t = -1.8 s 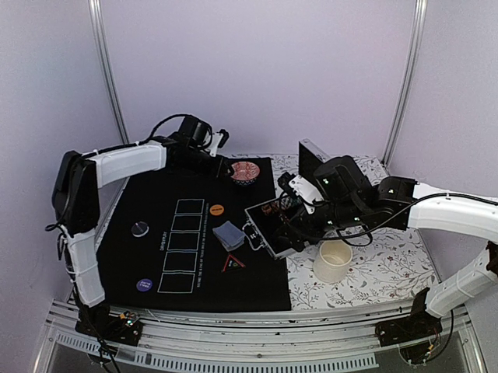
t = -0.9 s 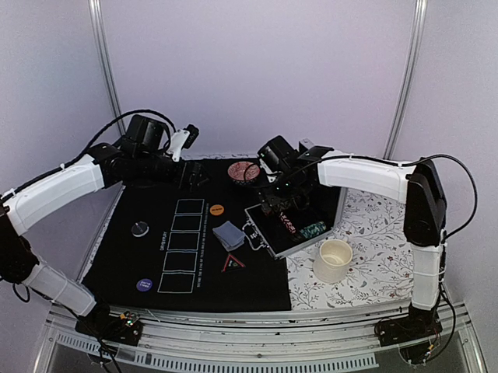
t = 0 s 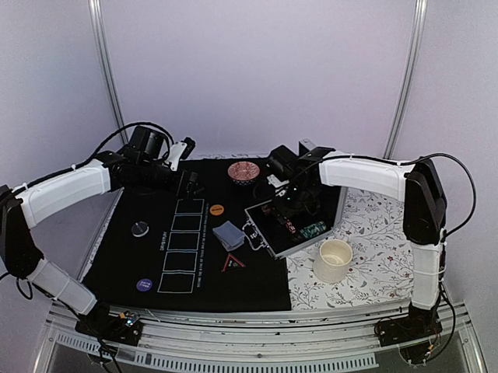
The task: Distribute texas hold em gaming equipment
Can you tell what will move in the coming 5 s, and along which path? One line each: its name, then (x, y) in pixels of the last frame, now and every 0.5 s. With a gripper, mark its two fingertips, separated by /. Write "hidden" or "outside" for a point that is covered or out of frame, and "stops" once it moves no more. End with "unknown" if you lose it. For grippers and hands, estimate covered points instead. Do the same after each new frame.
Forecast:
black poker chip stack: (297, 236) (297, 236) (297, 236) (297, 236) (297, 236) (298, 234) (284, 221) (271, 215) (264, 223) (271, 217) (269, 213)
left gripper: (202, 193)/(202, 186) (203, 194)/(202, 187) (204, 194)/(203, 187) (205, 196)/(204, 189) (205, 196)/(204, 189) (205, 196)/(204, 189) (221, 220)/(219, 194) (240, 238)/(237, 201) (261, 242)/(260, 210) (271, 230)/(269, 208) (270, 221)/(268, 207)
right gripper: (286, 225)/(273, 214) (295, 233)/(283, 223) (300, 239)/(289, 230) (300, 240)/(290, 230) (301, 241)/(294, 232) (301, 239)/(295, 229) (286, 225)/(280, 216) (273, 220)/(268, 210) (267, 228)/(263, 217) (274, 223)/(270, 211) (273, 221)/(268, 206)

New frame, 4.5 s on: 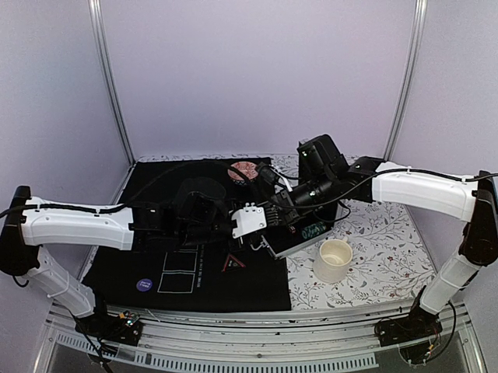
black poker chip stack: (272, 217) (268, 213) (238, 205) (216, 194) stops
left gripper: (272, 229)/(269, 207) (270, 220)/(268, 207) (238, 211)/(240, 201) (214, 198)/(220, 190) (216, 194)/(223, 187) (216, 195)/(223, 188) (216, 195)/(224, 188) (215, 195)/(227, 186) (209, 193)/(222, 184) (197, 192)/(204, 183) (202, 197)/(208, 188)
right gripper: (275, 222)/(271, 211) (273, 221)/(268, 205) (273, 218)/(264, 202) (285, 215)/(273, 205) (289, 217)/(278, 208) (290, 219)/(279, 210) (291, 219)/(280, 210) (292, 218)/(282, 209) stops

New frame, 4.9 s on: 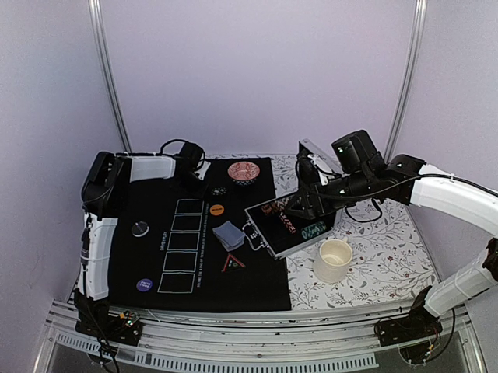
red poker chip stack: (268, 208) (268, 208) (268, 208) (268, 208) (268, 208) (268, 208) (268, 208) (268, 208) (264, 203) (253, 203) (247, 212)
left gripper: (202, 197)/(208, 188) (206, 195)/(211, 187) (207, 185)/(213, 176) (208, 174)/(215, 163) (195, 184)/(196, 176) (194, 187)/(195, 179) (195, 188)/(196, 179) (195, 188)/(196, 180) (212, 206)/(211, 184) (238, 230)/(233, 193) (247, 230)/(243, 199)
right gripper: (295, 216)/(284, 208) (296, 215)/(285, 208) (292, 214)/(281, 205) (287, 213)/(276, 203) (272, 216)/(262, 206) (267, 217)/(258, 206) (267, 217)/(258, 205) (269, 215)/(262, 204) (264, 209)/(259, 199) (255, 208)/(250, 198) (250, 218)/(246, 206)

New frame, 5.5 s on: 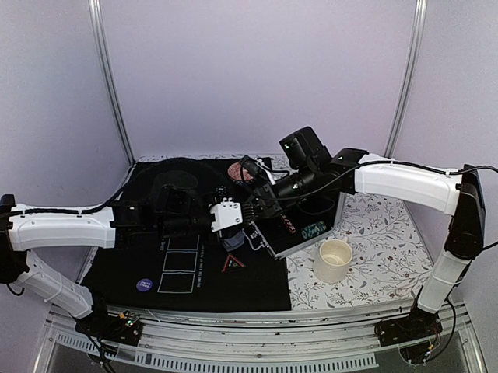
red poker chip stack: (248, 211) (248, 208) (248, 204) (227, 192) (207, 178) (206, 187) stops
left gripper: (250, 223)/(247, 202) (250, 216)/(247, 200) (250, 210)/(248, 197) (226, 198)/(230, 188) (204, 183)/(212, 174) (202, 190)/(210, 184) (202, 190)/(210, 184) (202, 189)/(214, 180) (211, 191)/(223, 174) (226, 242)/(240, 228) (232, 258)/(246, 247)
right gripper: (251, 217)/(247, 205) (254, 216)/(250, 200) (256, 215)/(252, 195) (276, 205)/(267, 192) (286, 205)/(275, 196) (287, 207)/(276, 198) (287, 207)/(276, 198) (288, 207)/(277, 199) (291, 211)/(281, 203) (295, 216)/(284, 208) (297, 219)/(286, 211)

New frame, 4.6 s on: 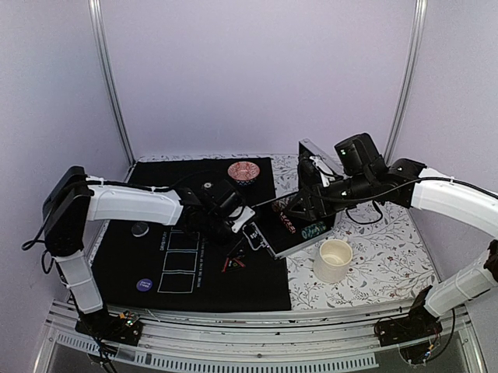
left gripper: (230, 256)/(244, 243) (233, 259)/(247, 248) (234, 262)/(249, 252) (236, 265)/(252, 257) (236, 265)/(252, 258) (236, 265)/(252, 258) (235, 264)/(249, 259) stops

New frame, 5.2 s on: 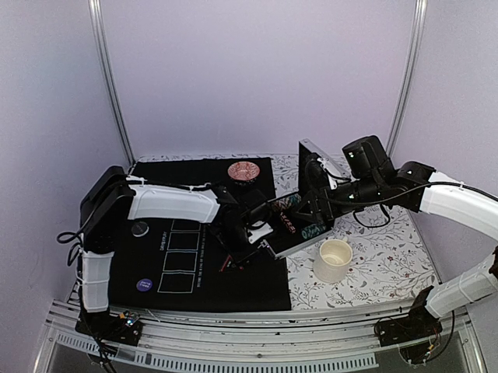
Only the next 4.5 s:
left gripper: (237, 264)/(246, 259) (229, 233)/(237, 228) (211, 189)/(218, 184) (204, 184)/(211, 180) (204, 187)/(211, 183) (204, 188)/(211, 183) (202, 186)/(211, 182) (200, 185)/(211, 180) (201, 183)/(212, 177) (199, 170)/(209, 162)

